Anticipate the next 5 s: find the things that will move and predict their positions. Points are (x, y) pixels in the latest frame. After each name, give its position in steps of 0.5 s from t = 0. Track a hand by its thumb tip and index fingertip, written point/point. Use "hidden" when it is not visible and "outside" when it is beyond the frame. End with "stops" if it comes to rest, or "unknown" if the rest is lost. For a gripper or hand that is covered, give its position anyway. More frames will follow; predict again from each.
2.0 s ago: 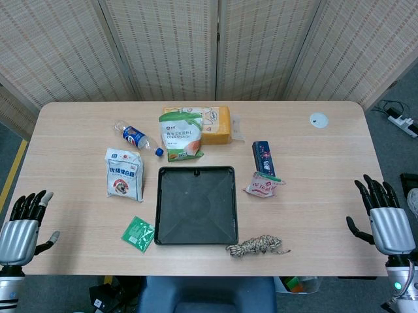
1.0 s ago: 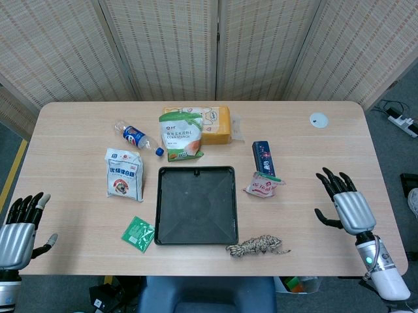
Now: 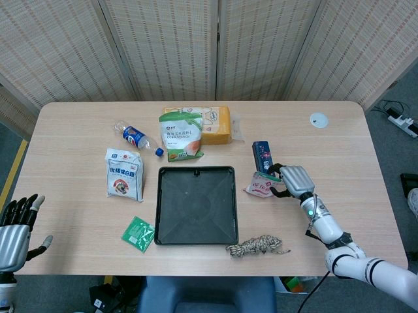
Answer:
small pink and white packet with green edge: (263, 185) (255, 190) (244, 200) (244, 203) (244, 203) (244, 203) (244, 203) (244, 203) (242, 204) (249, 198) (244, 190)
right robot hand: (271, 188)/(268, 171) (261, 194)/(263, 175) (248, 211)/(241, 184) (250, 214)/(244, 182) (270, 208)/(265, 174) (269, 216)/(261, 177) (256, 217)/(247, 181) (252, 216)/(237, 186) (251, 213)/(239, 190) (256, 208)/(246, 185) (254, 197)/(242, 172)

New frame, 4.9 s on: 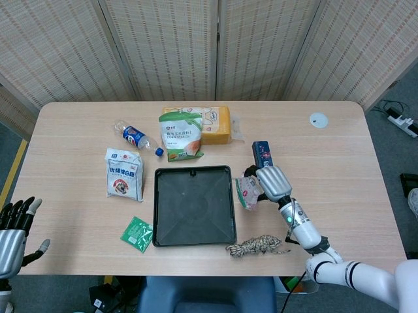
small pink and white packet with green edge: (249, 192) (227, 183) (217, 185) (217, 185) (220, 184) (222, 181) (223, 181) (216, 182) (219, 184) stops
right robot hand: (257, 200)/(245, 175) (241, 187)/(231, 160) (231, 191)/(219, 162) (229, 189)/(214, 166) (228, 186)/(213, 167) (227, 185)/(212, 168) (227, 183)/(213, 168) (228, 186)/(220, 160) (232, 185)/(229, 160) stops

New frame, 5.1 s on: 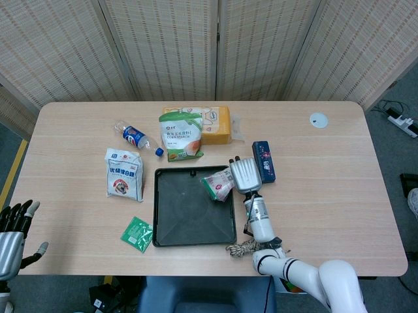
small pink and white packet with green edge: (219, 184) (215, 182) (217, 181) (217, 181) (218, 183) (222, 182) (238, 184) (245, 186) (240, 194) stops
left robot hand: (46, 243)/(39, 203) (46, 243)/(39, 202) (48, 243)/(41, 202) (49, 243)/(41, 202) (48, 243)/(40, 202) (49, 243)/(41, 202) (52, 243)/(46, 202) (56, 243)/(51, 202) (59, 242)/(54, 201) (60, 241)/(56, 200) (62, 240)/(57, 199)
right robot hand: (234, 185)/(231, 160) (231, 184)/(227, 158) (231, 183)/(225, 156) (233, 183)/(228, 156) (233, 186)/(227, 159) (236, 186)/(235, 168) (244, 194)/(246, 179) (247, 196)/(252, 181) (248, 202)/(247, 183) (250, 198)/(248, 176) (254, 202)/(252, 174)

